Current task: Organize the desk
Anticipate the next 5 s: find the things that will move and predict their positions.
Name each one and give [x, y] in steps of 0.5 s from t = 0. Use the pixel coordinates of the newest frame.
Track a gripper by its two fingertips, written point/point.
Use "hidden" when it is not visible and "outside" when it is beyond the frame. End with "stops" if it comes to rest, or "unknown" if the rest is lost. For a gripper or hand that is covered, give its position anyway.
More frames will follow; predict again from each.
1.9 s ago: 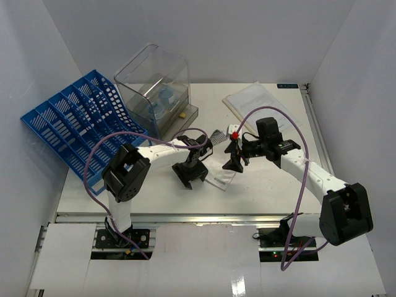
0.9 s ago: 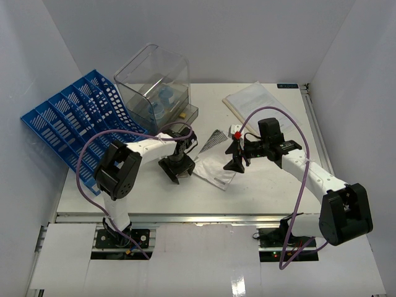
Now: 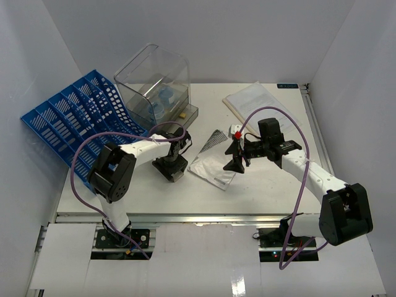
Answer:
robot's left gripper: [171, 181]/[181, 172] [170, 177]/[181, 172] [189, 156]/[199, 163] [182, 128]/[187, 139] [179, 119]/[181, 130] [175, 113]/[177, 124] [174, 112]/[177, 124] [173, 112]/[177, 130] [186, 116]/[196, 128] [191, 143]/[192, 143] [170, 129]/[186, 135]
robot's right gripper: [223, 168]/[225, 154] [223, 167]/[225, 153] [224, 167]/[226, 153] [225, 165]/[228, 151] [226, 165]/[228, 151] [226, 166]/[228, 152] [226, 166]/[228, 152] [226, 166]/[228, 152] [226, 165]/[229, 152] [230, 161]/[233, 148] [232, 160]/[236, 146]

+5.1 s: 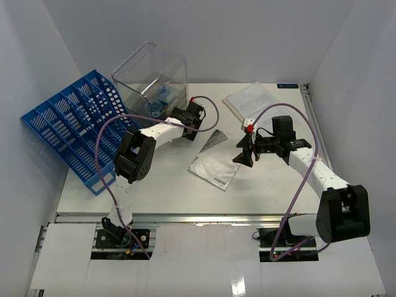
white paper booklet: [218, 160] [218, 160] [218, 160] [219, 161] [220, 161] [223, 165] [223, 168] [223, 170] [222, 170] [222, 171] [221, 164]
robot's left gripper: [169, 127]/[185, 134] [174, 134]/[191, 140] [185, 153]/[201, 157] [203, 140]/[216, 143] [207, 144]/[213, 145] [209, 153]/[210, 153] [208, 159]/[208, 159] [197, 163]/[205, 164] [194, 172]/[202, 174] [189, 169]/[203, 172] [196, 173]/[209, 174]
robot's right gripper: [232, 160]/[236, 146] [235, 161]/[239, 145] [233, 156]/[236, 141] [239, 166]/[244, 151] [241, 165]/[247, 151] [242, 166]/[247, 153] [226, 151]/[235, 148] [218, 145]/[230, 148] [216, 142]/[221, 144] [216, 142]/[216, 142] [218, 132]/[218, 132]

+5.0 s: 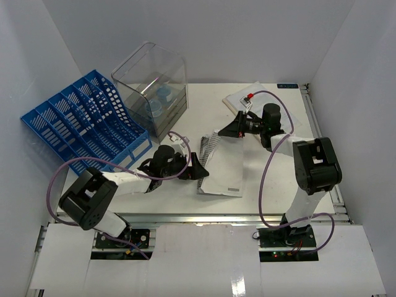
white paper booklet: [221, 164] [223, 167] [228, 169] [228, 168] [218, 165] [212, 162] [210, 162] [211, 160] [213, 157] [212, 161] [211, 163]
robot's left gripper: [196, 172]/[208, 173] [200, 175]/[211, 175] [212, 176]/[214, 176] [213, 176]/[213, 176] [204, 175]/[205, 175] [199, 174]/[199, 174] [198, 176]/[198, 176] [193, 168]/[201, 174] [186, 158]/[197, 173] [191, 159]/[199, 179] [203, 165]/[203, 168]
robot's right gripper: [218, 132]/[218, 132] [219, 136]/[219, 136] [219, 139]/[219, 139] [216, 144]/[222, 141] [232, 144]/[239, 134] [230, 158]/[229, 148] [221, 155]/[220, 154] [223, 151]/[223, 150] [230, 152]/[230, 151] [232, 155]/[231, 155] [230, 160]/[230, 158]

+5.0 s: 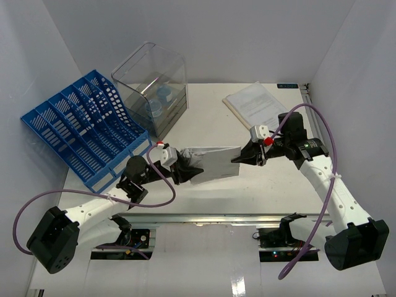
white paper booklet: [211, 163] [182, 147] [117, 98] [92, 62] [89, 57] [97, 79] [105, 101] [110, 117] [107, 112] stops
robot's left gripper: [202, 164]/[204, 169] [185, 160]/[186, 161] [124, 118]/[125, 117] [88, 75]/[90, 74] [92, 75]/[93, 74] [97, 62]/[99, 62] [101, 86]/[102, 86] [98, 112]/[99, 112] [99, 114]/[100, 113] [99, 116]/[118, 106] [107, 115]/[124, 109]
robot's right gripper: [230, 160]/[230, 159] [229, 152]/[233, 131] [229, 153]/[238, 137] [229, 150]/[240, 135] [231, 149]/[243, 135] [234, 147]/[246, 133] [235, 147]/[247, 133] [236, 146]/[248, 133] [236, 150]/[247, 136] [238, 151]/[250, 137] [240, 152]/[252, 139]

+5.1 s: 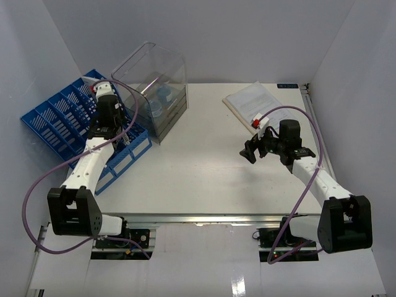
white paper booklet: [107, 111] [102, 104] [96, 108] [106, 114] [111, 118] stops
translucent document folder: [261, 111] [261, 111] [261, 111] [261, 111] [261, 111] [261, 111] [260, 114] [247, 133] [245, 144] [238, 147] [199, 128]
robot's left gripper: [113, 115]/[119, 113] [107, 108]/[107, 108] [103, 114]/[104, 114] [103, 116]/[114, 111] [118, 108]/[138, 105] [143, 158]/[156, 154] [153, 165]/[160, 155] [186, 160]/[197, 149] [215, 149]/[227, 138] [220, 145]/[220, 145] [196, 130]/[196, 130]
robot's right gripper: [240, 152]/[252, 139] [240, 152]/[252, 139] [240, 152]/[251, 139] [240, 152]/[251, 139] [246, 141]/[258, 129] [255, 138]/[263, 129] [259, 138]/[259, 138] [249, 153]/[249, 152] [248, 163]/[248, 163] [244, 178]/[248, 162] [244, 160]/[253, 143]

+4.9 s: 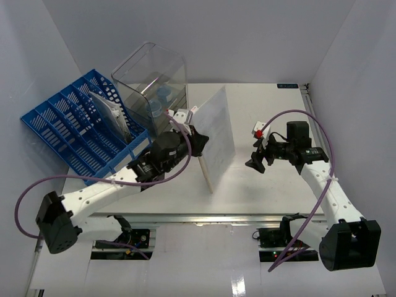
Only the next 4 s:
translucent document folder: [213, 137] [141, 93] [89, 68] [86, 79] [84, 88] [86, 97] [85, 100] [92, 109] [97, 116]
robot's left gripper: [206, 136]/[206, 136] [131, 95]/[131, 95] [69, 76]/[69, 76] [81, 67]/[81, 67] [89, 94]/[89, 94] [94, 107]/[94, 107] [88, 98]/[88, 98] [89, 117]/[105, 111] [126, 116]/[146, 117]

